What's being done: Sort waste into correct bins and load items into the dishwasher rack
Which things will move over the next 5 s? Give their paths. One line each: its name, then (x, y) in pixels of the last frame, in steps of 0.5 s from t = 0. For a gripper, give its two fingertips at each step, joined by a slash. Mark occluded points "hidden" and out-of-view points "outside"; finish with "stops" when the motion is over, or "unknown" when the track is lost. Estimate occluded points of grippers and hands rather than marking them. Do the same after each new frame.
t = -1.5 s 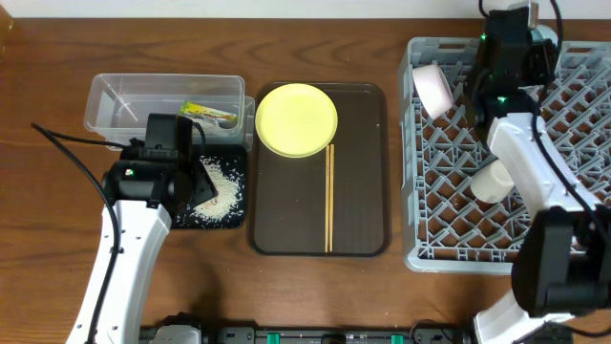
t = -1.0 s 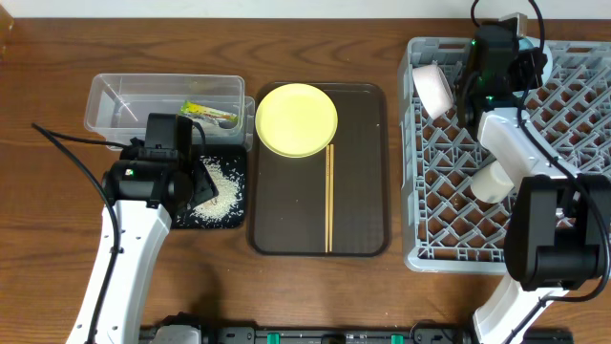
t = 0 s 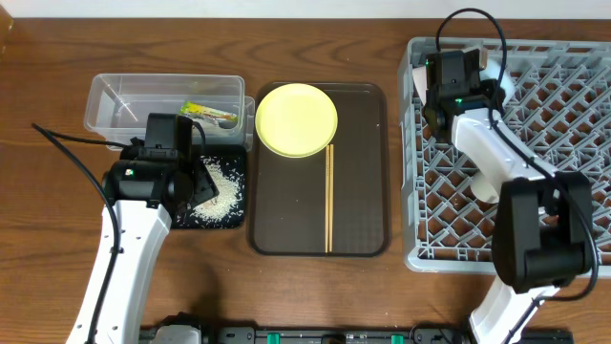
light blue bowl: (495, 84) (489, 91) (484, 98) (480, 103) stops
wooden chopstick: (331, 198) (331, 198) (331, 198) (331, 198) (331, 198) (331, 198) (333, 198) (340, 197) (367, 188) (404, 175) (426, 166)
right gripper: (479, 86)/(500, 94) (425, 119)/(443, 123) (371, 152)/(386, 153) (328, 179)/(341, 177) (327, 180)/(340, 178) (324, 184)/(337, 183) (328, 186)/(337, 184) (335, 186)/(342, 185) (362, 177)/(368, 177) (399, 163)/(406, 162) (411, 156)/(419, 155)

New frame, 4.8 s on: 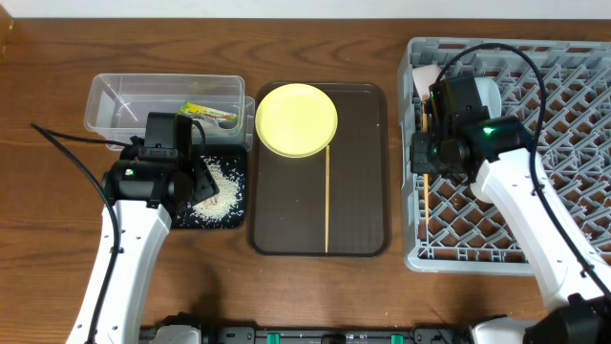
wooden chopstick: (327, 199) (327, 199) (327, 199) (327, 199) (336, 200) (365, 181) (401, 173) (431, 170) hidden hidden hidden
right gripper: (422, 154)/(429, 154) (396, 159)/(405, 158) (369, 164)/(382, 161) (343, 169)/(359, 165) (333, 192)/(342, 190) (360, 175)/(368, 174) (396, 165)/(404, 165) (421, 160)/(436, 160) (406, 141)/(427, 141) (351, 116)/(360, 128) (336, 124)/(340, 137)

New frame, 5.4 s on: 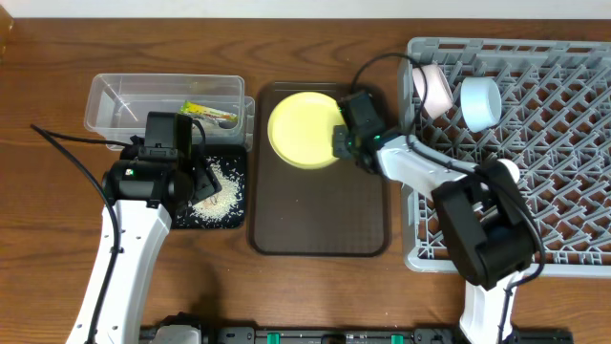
yellow plate: (308, 130) (373, 128) (438, 126) (486, 132) (471, 149) stops
left gripper: (173, 208)/(214, 192) (173, 208)/(214, 192) (173, 208)/(214, 192) (173, 208)/(214, 192) (173, 208)/(215, 191) (174, 196)/(223, 183) (175, 208)/(232, 204) (178, 227)/(241, 231) (171, 230)/(236, 233) (166, 232)/(232, 234) (166, 232)/(232, 234)
right gripper: (339, 137)/(341, 146) (391, 132)/(396, 140) (443, 128)/(452, 133) (481, 129)/(493, 133) (463, 142)/(479, 146) (480, 123)/(480, 146) (475, 158)/(497, 161) (462, 208)/(517, 182) (466, 210)/(525, 189) (469, 210)/(531, 195) (468, 200)/(531, 194)

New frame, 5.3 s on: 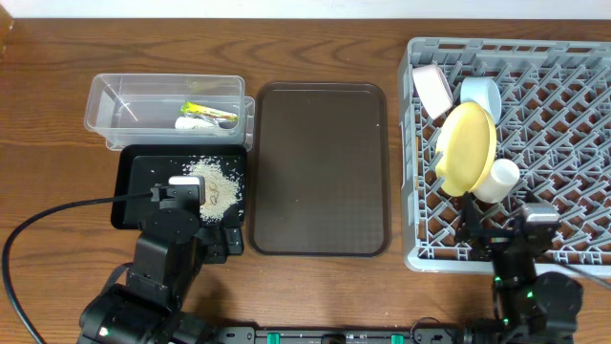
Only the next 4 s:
left gripper: (166, 232)/(232, 234) (166, 232)/(232, 234) (166, 232)/(232, 234) (166, 232)/(232, 234) (153, 220)/(225, 216) (136, 200)/(214, 187) (160, 198)/(220, 190) stops
right gripper: (467, 195)/(531, 194) (454, 197)/(517, 191) (451, 198)/(512, 192) (447, 199)/(506, 193) stops

